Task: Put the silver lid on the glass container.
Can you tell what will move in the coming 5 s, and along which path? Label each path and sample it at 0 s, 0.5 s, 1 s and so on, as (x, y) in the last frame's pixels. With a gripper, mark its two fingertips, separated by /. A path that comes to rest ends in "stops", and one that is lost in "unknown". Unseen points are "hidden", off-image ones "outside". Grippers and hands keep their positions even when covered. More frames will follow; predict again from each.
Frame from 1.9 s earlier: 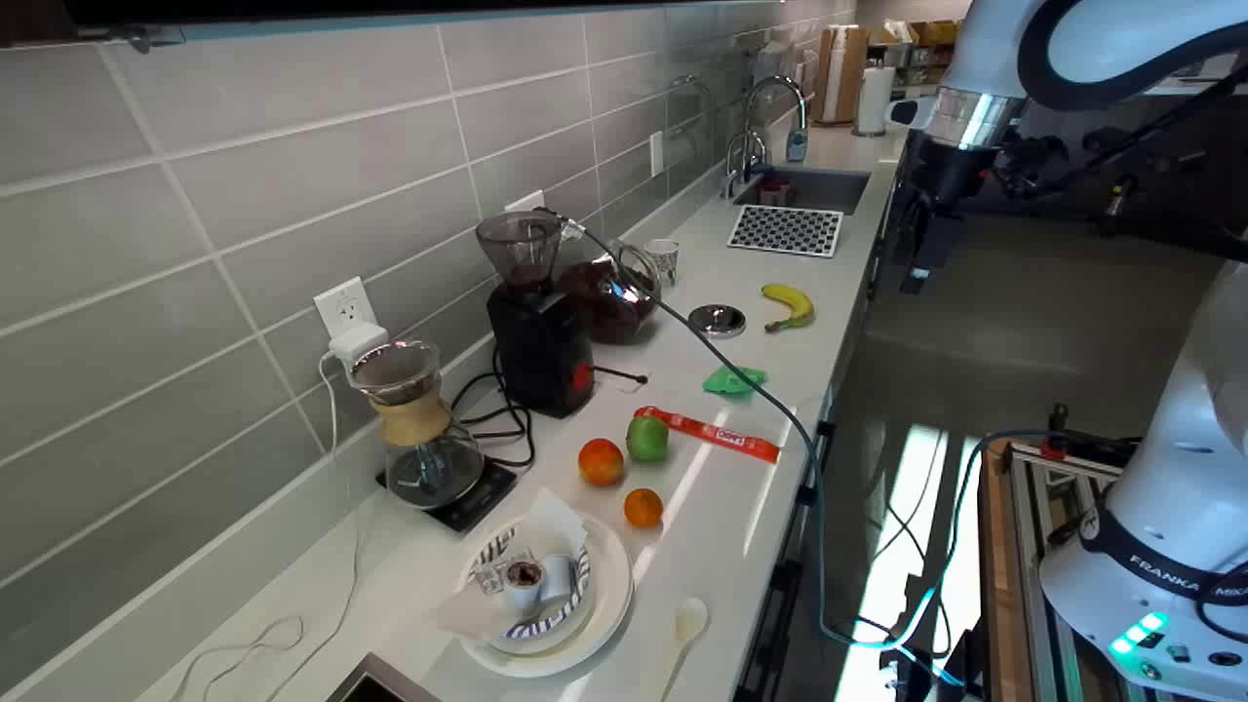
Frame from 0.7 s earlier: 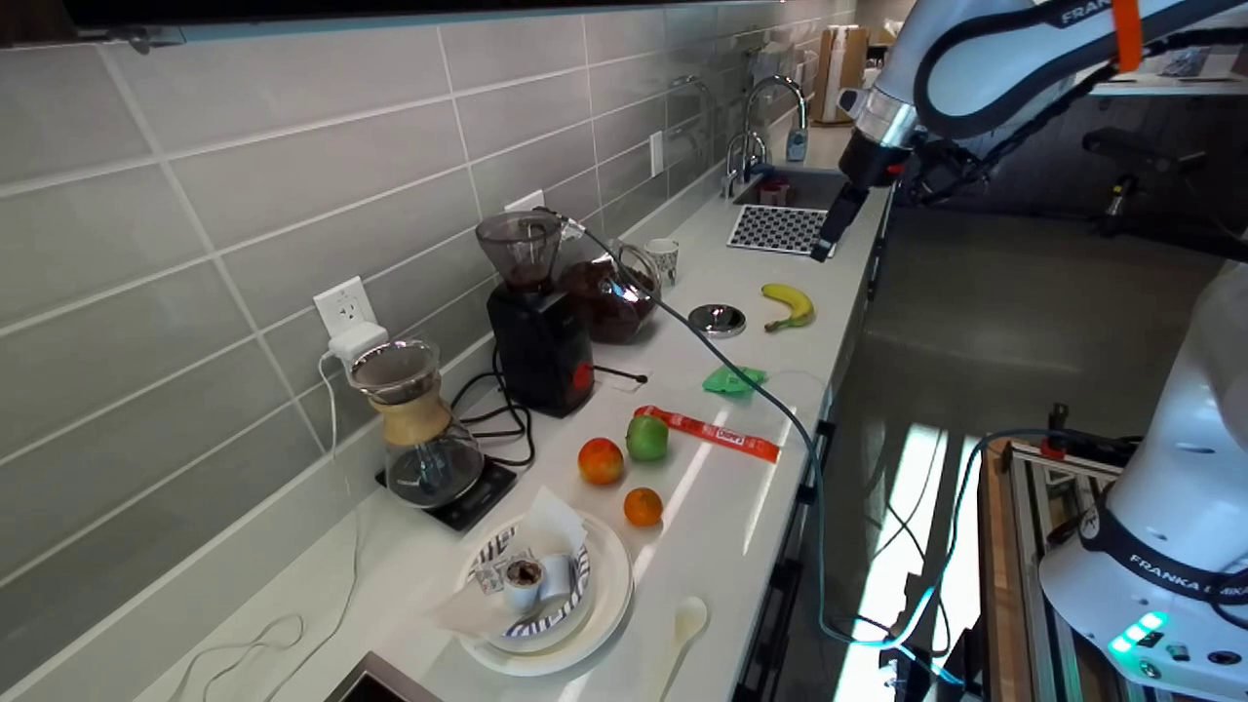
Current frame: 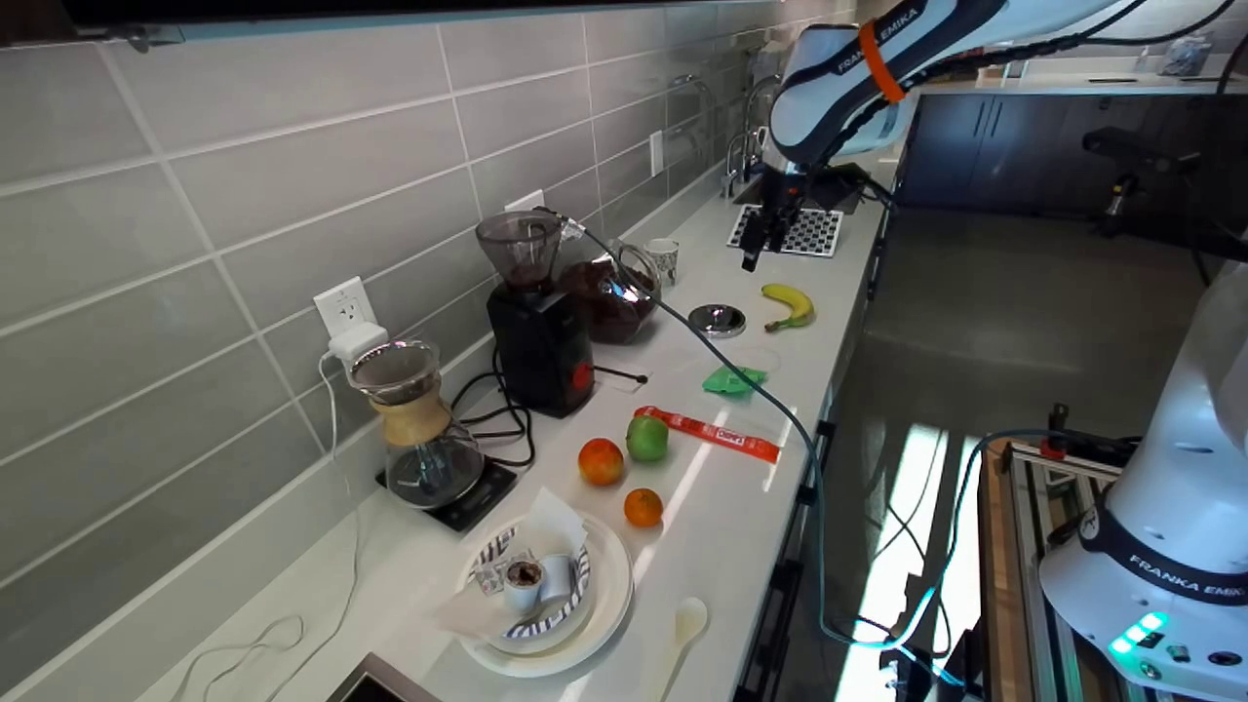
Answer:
gripper: (774, 251)/(750, 270) (779, 265)/(755, 283) (777, 264)/(752, 282) (758, 271)/(730, 289) (740, 281)/(715, 298) (742, 289)/(719, 306) (734, 294)/(713, 311) (727, 300)/(707, 317) (727, 301)/(707, 318) stops

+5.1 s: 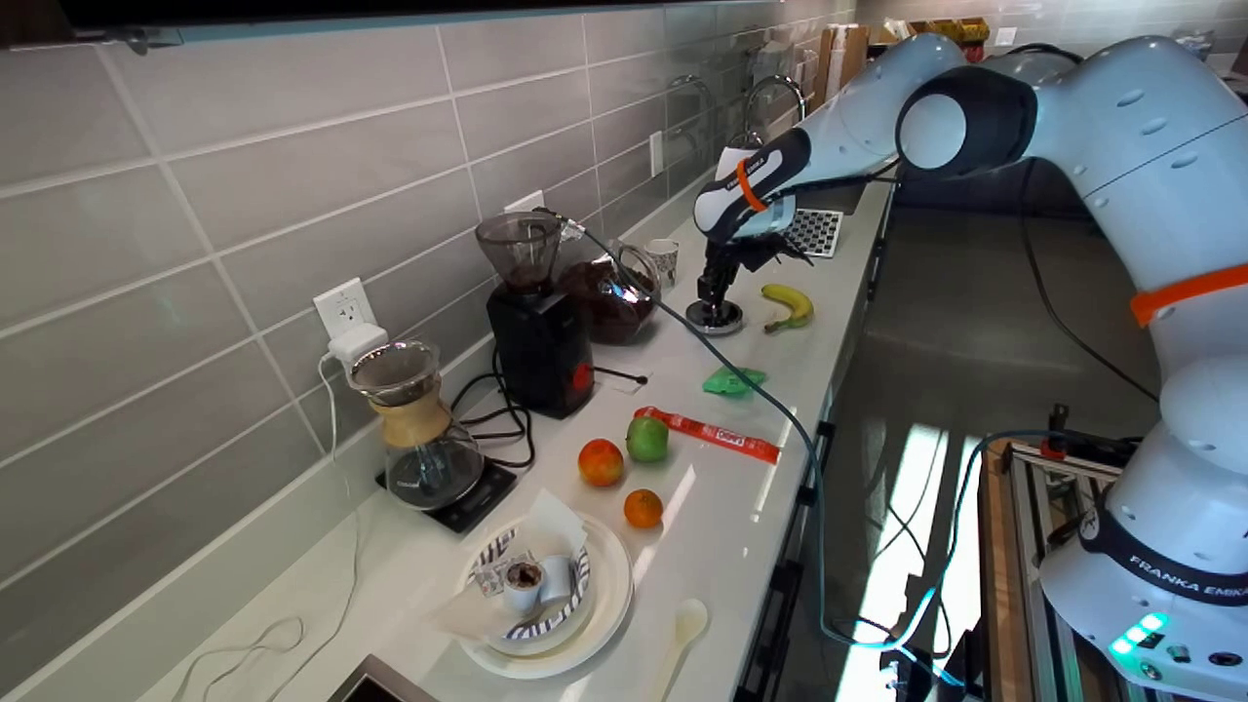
silver lid: (714, 314) (715, 290) (711, 282) (697, 279) (679, 276) (662, 272) (654, 267) (647, 268) (642, 268) stops
gripper: (719, 303)/(709, 311) (721, 275)/(711, 283) (723, 269)/(712, 276) (703, 267)/(692, 273) (685, 263)/(673, 269) (673, 262)/(660, 268) (666, 254)/(653, 259) (659, 260)/(647, 264) stops

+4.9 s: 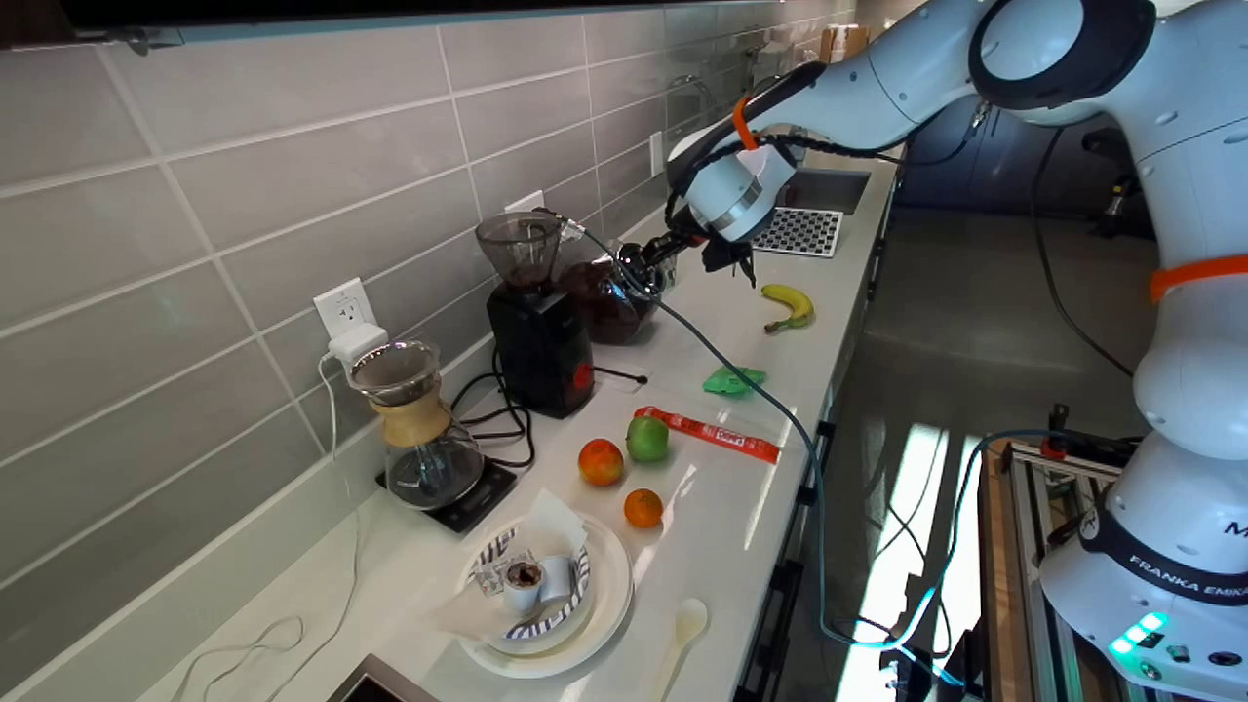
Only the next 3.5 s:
gripper: (652, 264)/(640, 268) (651, 265)/(638, 269) (653, 271)/(630, 280) (653, 267)/(629, 277) (667, 258)/(643, 270) (683, 252)/(660, 265) (706, 247)/(684, 258) (724, 239)/(701, 250)

